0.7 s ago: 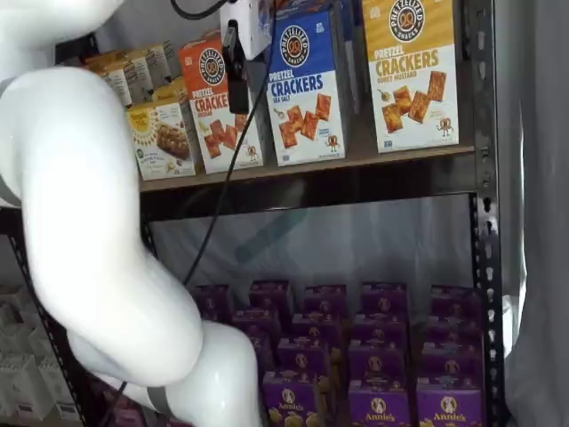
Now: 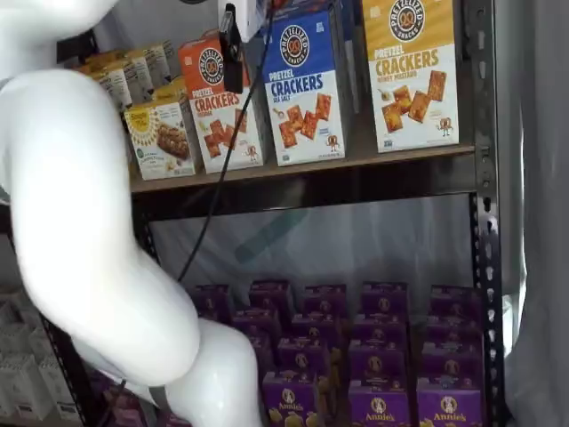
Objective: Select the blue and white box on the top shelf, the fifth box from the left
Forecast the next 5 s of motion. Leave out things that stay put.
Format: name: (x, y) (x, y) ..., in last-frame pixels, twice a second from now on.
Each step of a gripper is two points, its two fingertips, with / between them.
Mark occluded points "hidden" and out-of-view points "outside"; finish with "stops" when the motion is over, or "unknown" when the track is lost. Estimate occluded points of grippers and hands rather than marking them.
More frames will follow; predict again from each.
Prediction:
blue and white pretzel cracker box: (305, 86) (305, 86) (305, 86) (305, 86) (305, 86) (304, 87) (304, 88) (303, 88) (302, 88) (299, 90) (290, 93)
black two-finger gripper: (234, 93)/(246, 85) (244, 74)/(256, 69) (255, 56)/(266, 52) (266, 37)/(276, 35) (278, 43)/(287, 40) (282, 51)/(290, 49) (283, 57)/(291, 55) (284, 61)/(292, 59) (283, 62)/(291, 60) (281, 62)/(289, 60) (272, 61)/(281, 60)

